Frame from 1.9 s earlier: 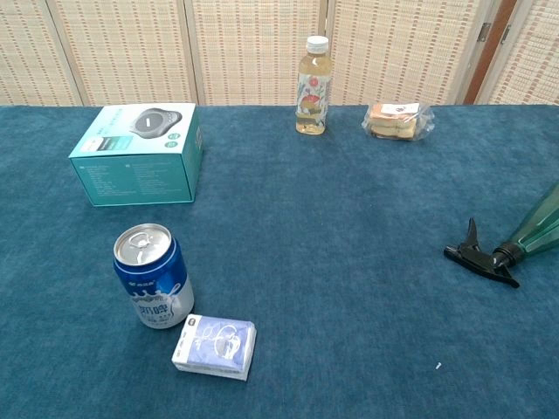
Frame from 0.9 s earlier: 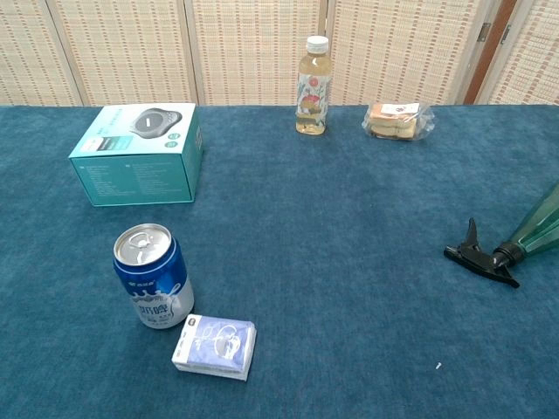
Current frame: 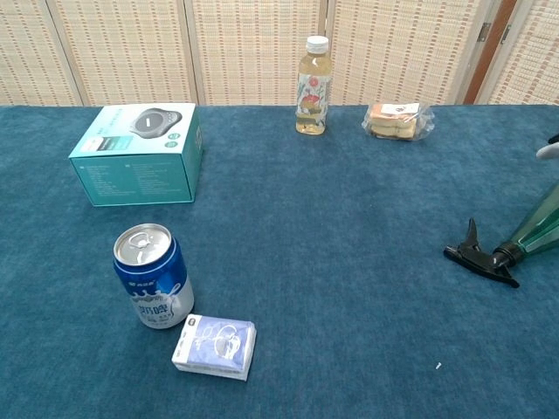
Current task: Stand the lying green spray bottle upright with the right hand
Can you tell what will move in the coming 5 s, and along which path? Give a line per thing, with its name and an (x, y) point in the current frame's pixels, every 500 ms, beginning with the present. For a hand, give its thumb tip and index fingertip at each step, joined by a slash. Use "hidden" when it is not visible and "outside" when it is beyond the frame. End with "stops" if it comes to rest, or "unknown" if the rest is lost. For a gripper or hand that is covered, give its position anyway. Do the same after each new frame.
green spray bottle: (540, 232) (540, 232) (540, 232) (540, 232) (540, 232) (542, 238) (542, 234) (545, 201) (549, 164) (553, 111) (549, 118)
right robot hand: (557, 214)/(537, 155) (557, 236)/(506, 179) (557, 253)/(490, 199) (549, 258)/(481, 205) (541, 261)/(481, 216) (533, 261)/(495, 233) (525, 254)/(499, 224) (526, 221)/(501, 193) (532, 182)/(508, 157) (534, 120)/(516, 102) (541, 67)/(525, 52)

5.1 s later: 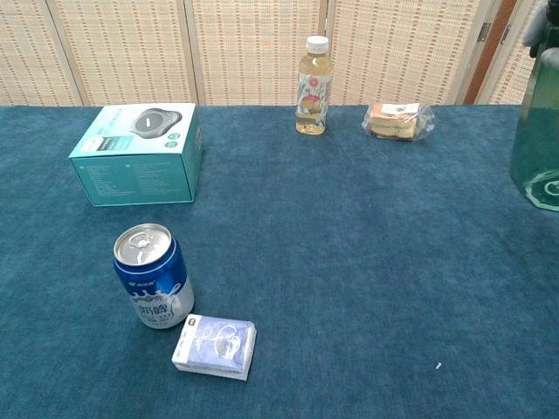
green spray bottle: (548, 122) (535, 140) (528, 152) (524, 163) (522, 168) (520, 172) (518, 173) (516, 170) stops
right robot hand: (542, 57)/(527, 42) (557, 51)/(556, 35) outside (557, 94)/(557, 77) (557, 94)/(555, 76) (557, 98)/(554, 80) (557, 98)/(554, 78) outside outside outside outside

